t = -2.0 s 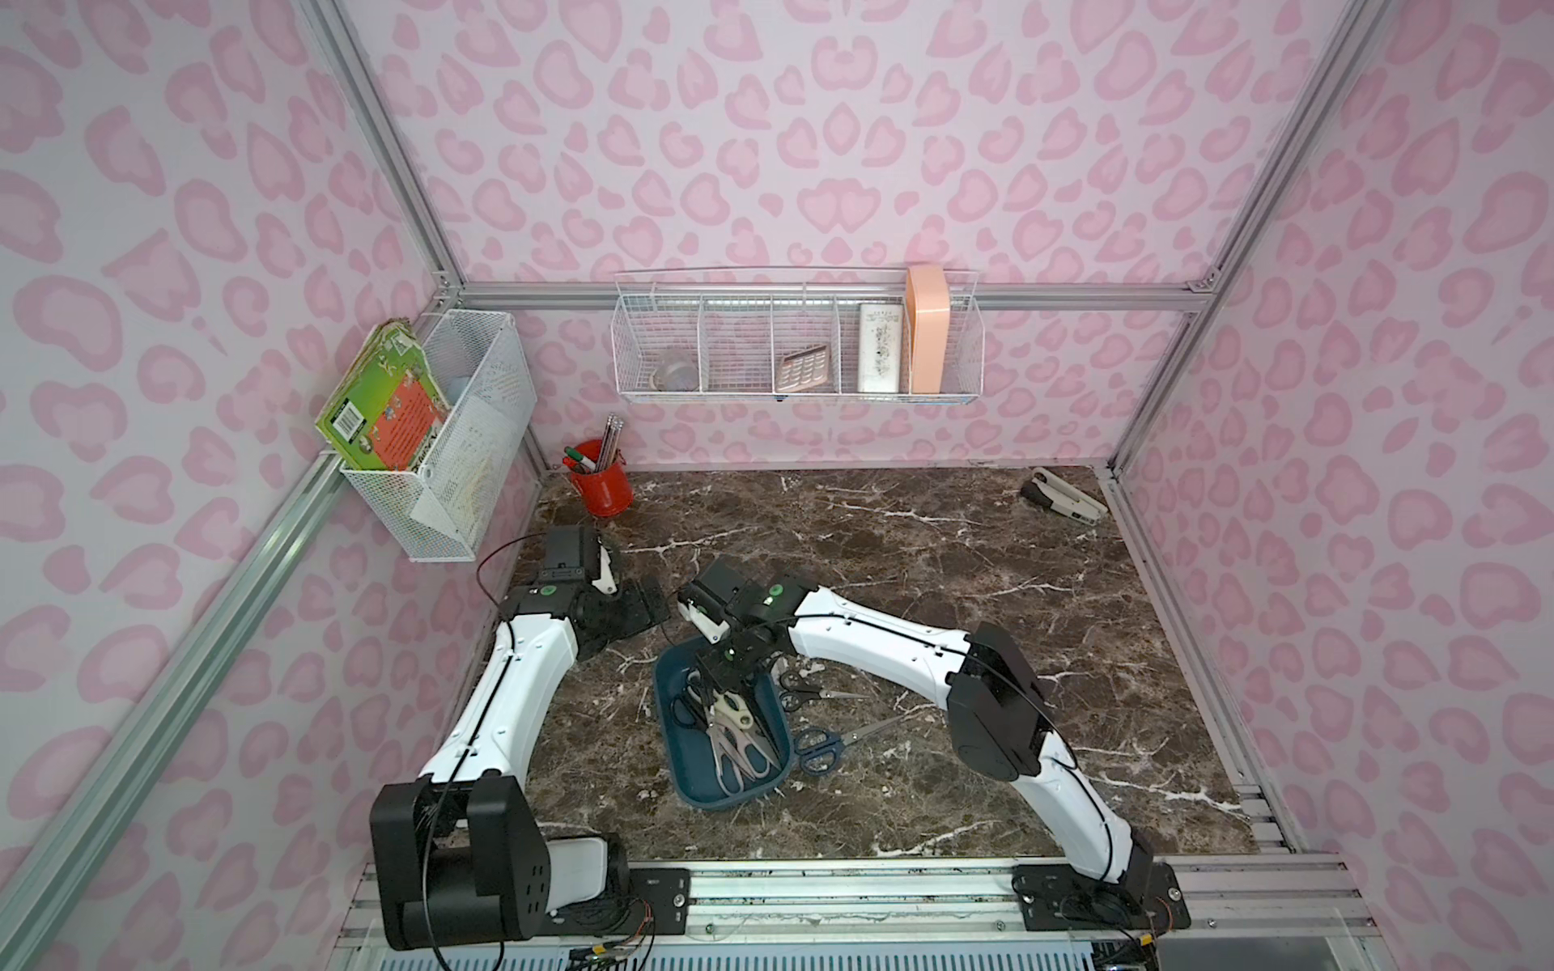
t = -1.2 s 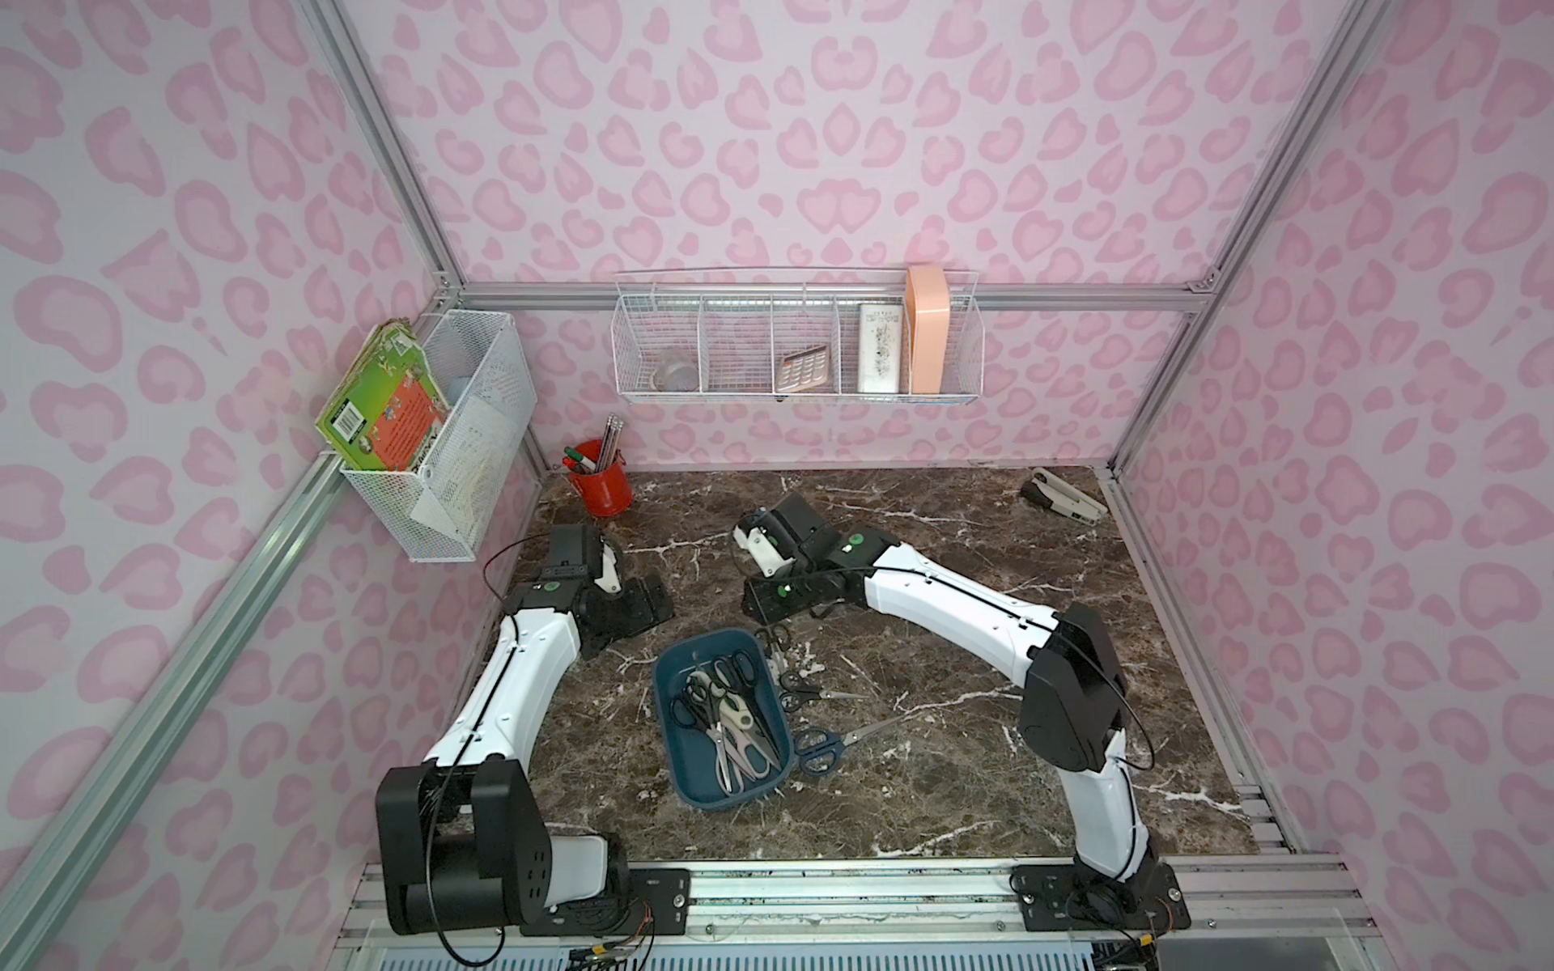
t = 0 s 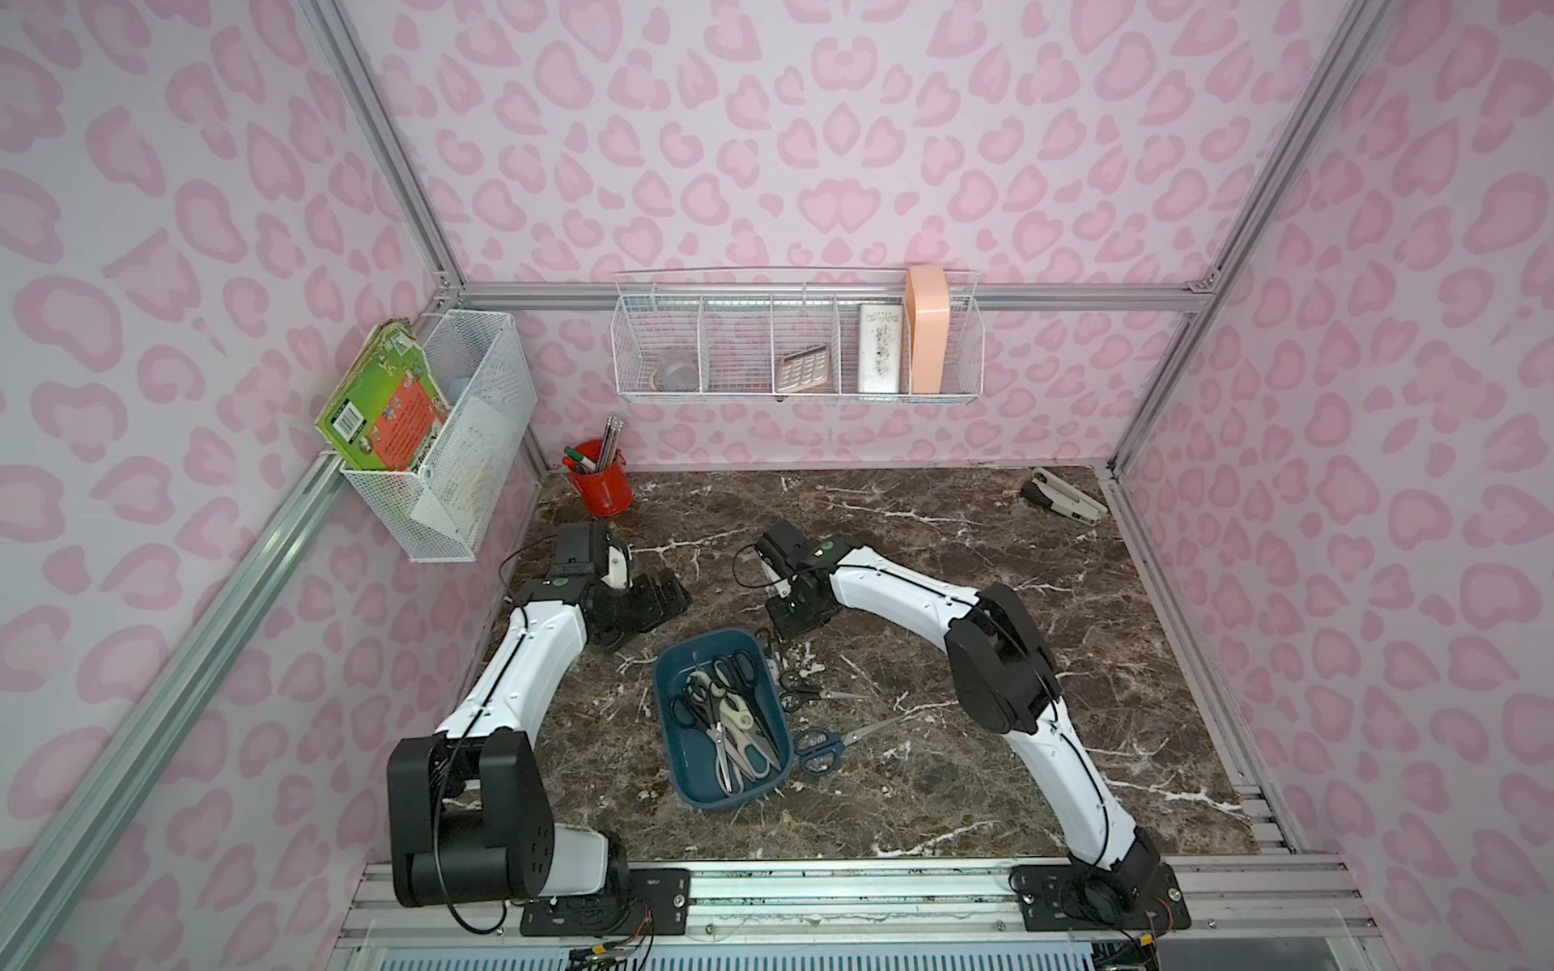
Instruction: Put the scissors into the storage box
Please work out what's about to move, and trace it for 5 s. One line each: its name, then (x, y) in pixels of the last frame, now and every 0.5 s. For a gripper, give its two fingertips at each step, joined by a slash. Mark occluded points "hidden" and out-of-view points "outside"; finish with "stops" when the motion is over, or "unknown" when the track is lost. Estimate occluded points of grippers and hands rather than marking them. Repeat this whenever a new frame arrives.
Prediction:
thin black scissors: (777, 643) (777, 643) (778, 635) (798, 609) (819, 593) (759, 670) (729, 701) stops
robot's right gripper: (784, 629)/(797, 623) (784, 632)/(793, 627) (793, 627)/(793, 627) (817, 600)/(818, 600) (839, 566)/(839, 566) (749, 659)/(749, 659) (740, 692)/(741, 691) (743, 649)/(754, 641) (803, 640)/(815, 633) (789, 674)/(800, 664) (792, 675)/(802, 665)

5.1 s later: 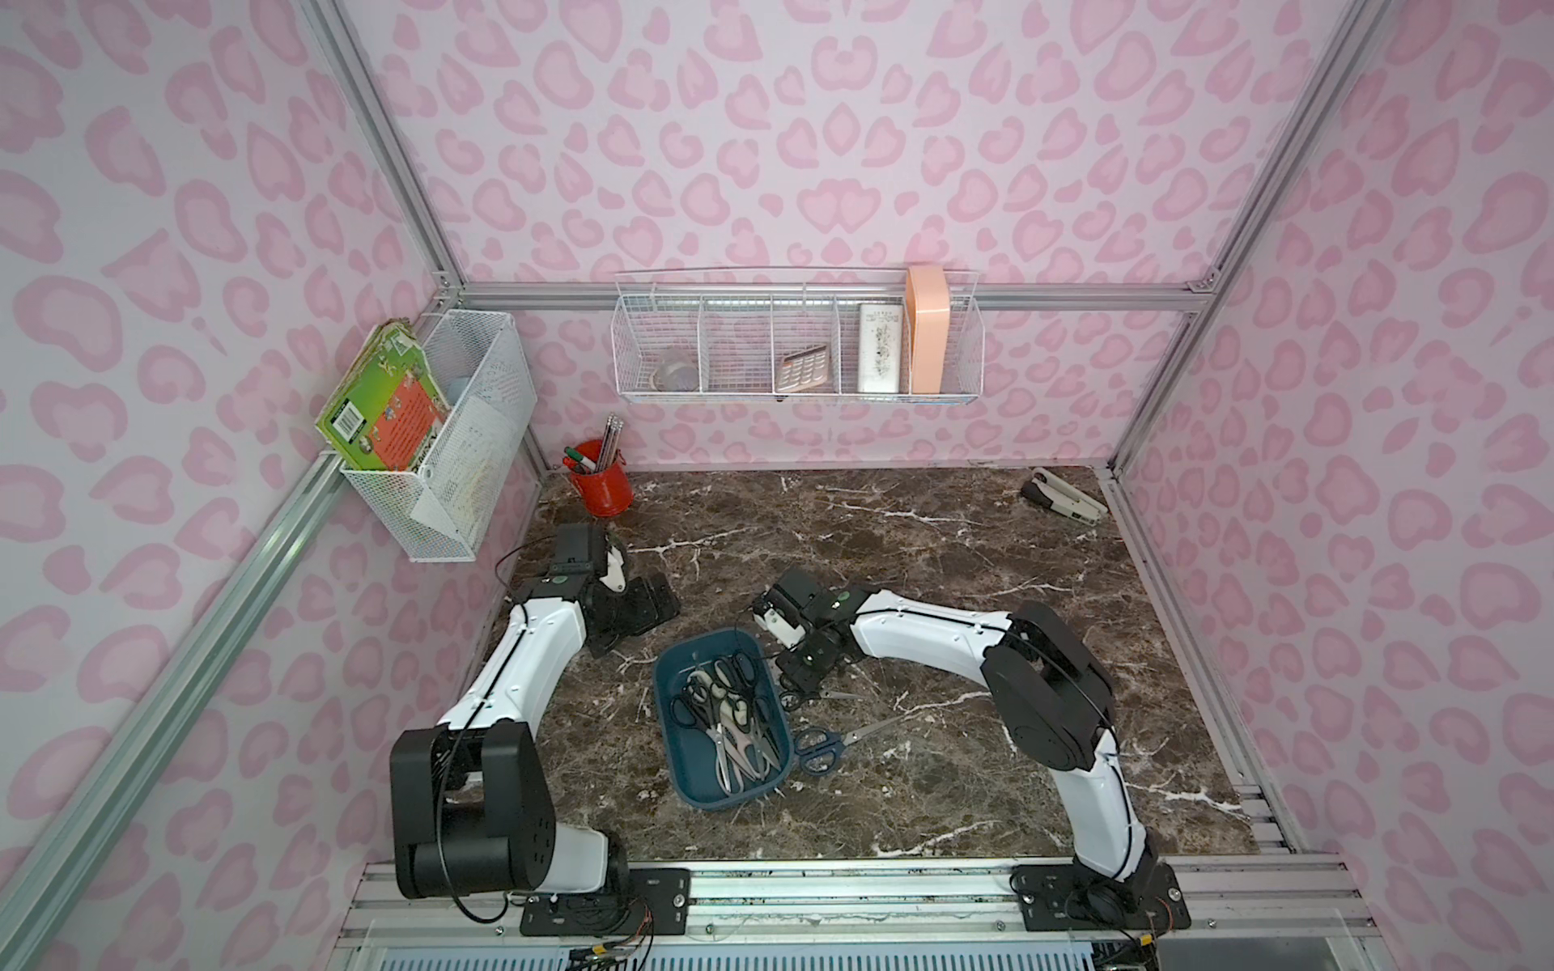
black-handled scissors: (801, 689) (799, 687) (799, 678) (828, 660) (793, 659) (739, 717) (731, 728) stops
robot's right gripper: (793, 676)/(803, 666) (796, 676)/(805, 667) (805, 672)/(807, 671) (831, 640)/(833, 638) (770, 635)/(772, 633) (718, 680)/(719, 679) (712, 686)/(721, 674) (789, 668)/(800, 658) (809, 749)/(820, 731) (810, 738)/(820, 724) (817, 713)/(826, 701)

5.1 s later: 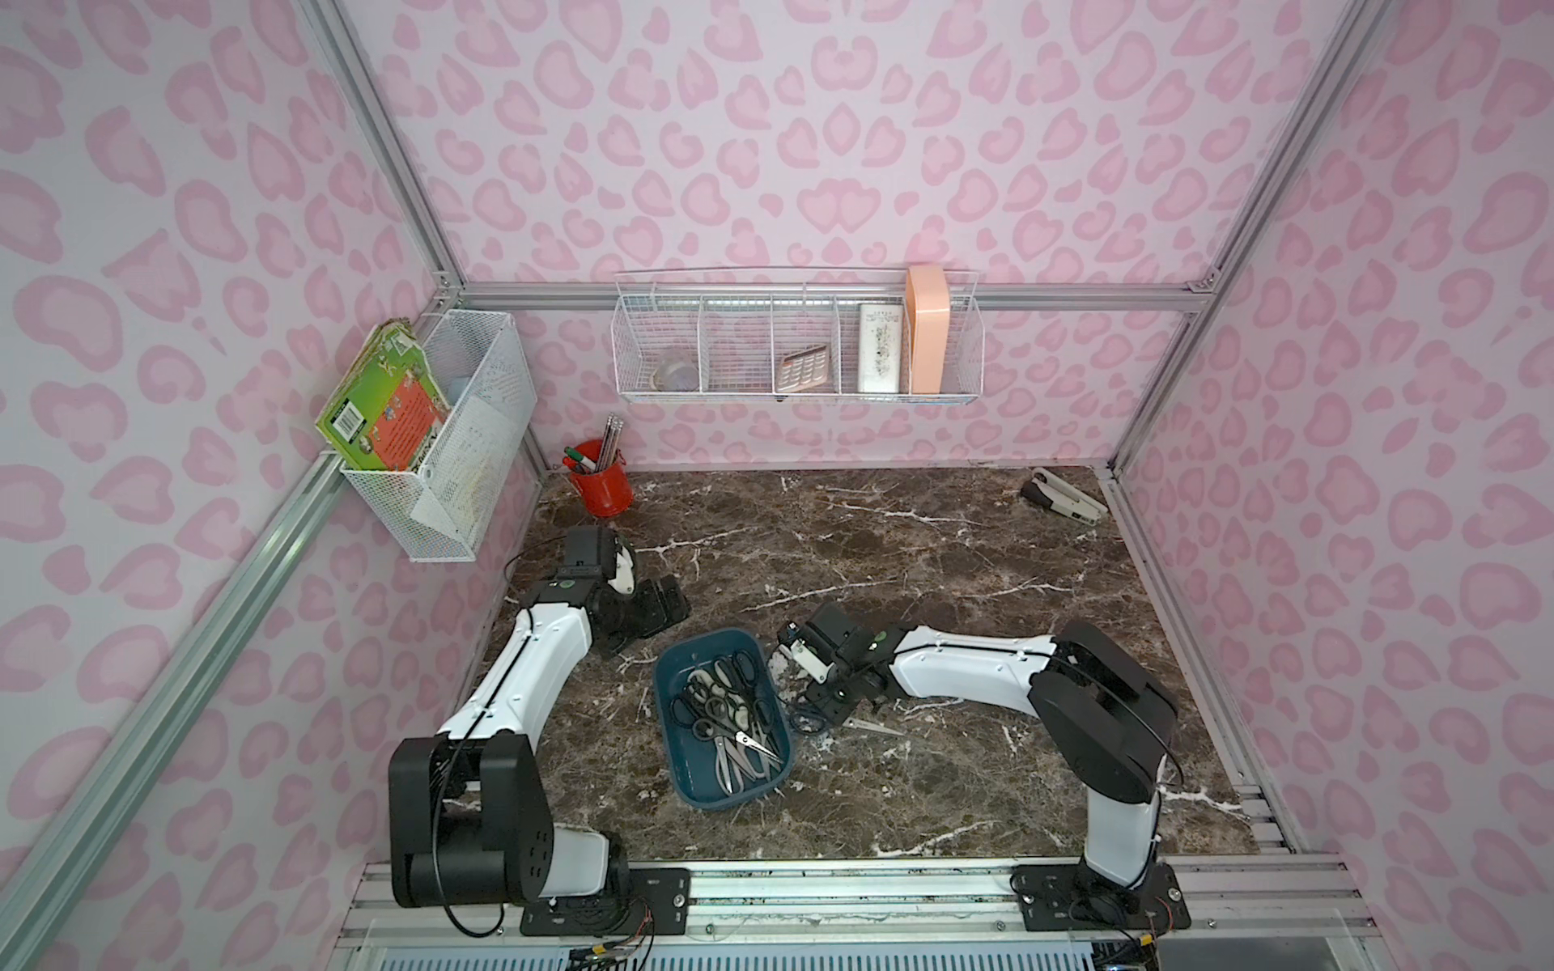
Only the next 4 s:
blue-handled scissors: (838, 723) (834, 710) (829, 691) (780, 687) (718, 724) stops
robot's left gripper: (637, 634)/(689, 607) (637, 634)/(689, 607) (637, 633)/(689, 606) (614, 631)/(667, 601) (577, 636)/(629, 600) (579, 637)/(631, 599) (597, 632)/(652, 606) (624, 610)/(683, 612) (623, 590)/(682, 592)
robot's right gripper: (824, 703)/(833, 692) (827, 691)/(828, 690) (850, 668)/(851, 667) (761, 648)/(762, 647) (699, 687)/(700, 686) (696, 688)/(712, 672) (929, 574)/(955, 568) (1039, 618)/(1071, 618) (1029, 589)/(1091, 589)

